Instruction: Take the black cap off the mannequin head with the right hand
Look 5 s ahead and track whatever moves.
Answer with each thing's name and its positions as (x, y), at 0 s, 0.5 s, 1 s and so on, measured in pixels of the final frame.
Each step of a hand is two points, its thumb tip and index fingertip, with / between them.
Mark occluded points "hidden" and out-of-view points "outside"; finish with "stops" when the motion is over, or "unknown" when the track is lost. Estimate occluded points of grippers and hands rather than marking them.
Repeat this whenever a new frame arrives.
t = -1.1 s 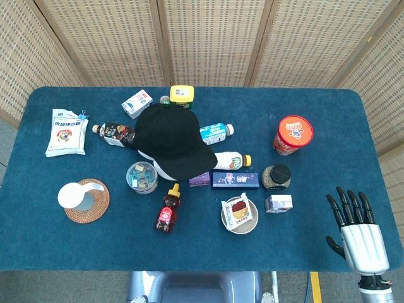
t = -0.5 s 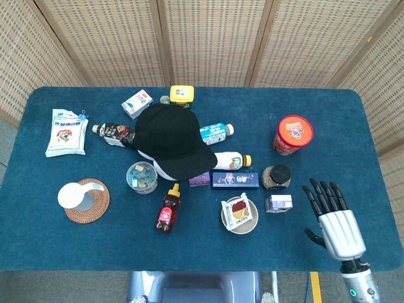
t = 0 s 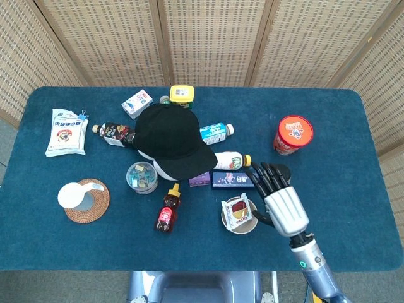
black baseball cap: (173, 141) (173, 141) (173, 141) (173, 141) (173, 140) (174, 134) (202, 114) (255, 89) (249, 133) (240, 152) (242, 158)
five-fingered robot hand: (254, 212)/(246, 170) (229, 195)/(220, 154) (209, 180)/(203, 138) (207, 173)/(203, 131) (208, 168)/(205, 134) (207, 162)/(207, 143) (225, 149)/(225, 132) (264, 129)/(264, 111) (255, 166)/(254, 149) (254, 180)/(245, 155) (275, 204)/(262, 168)

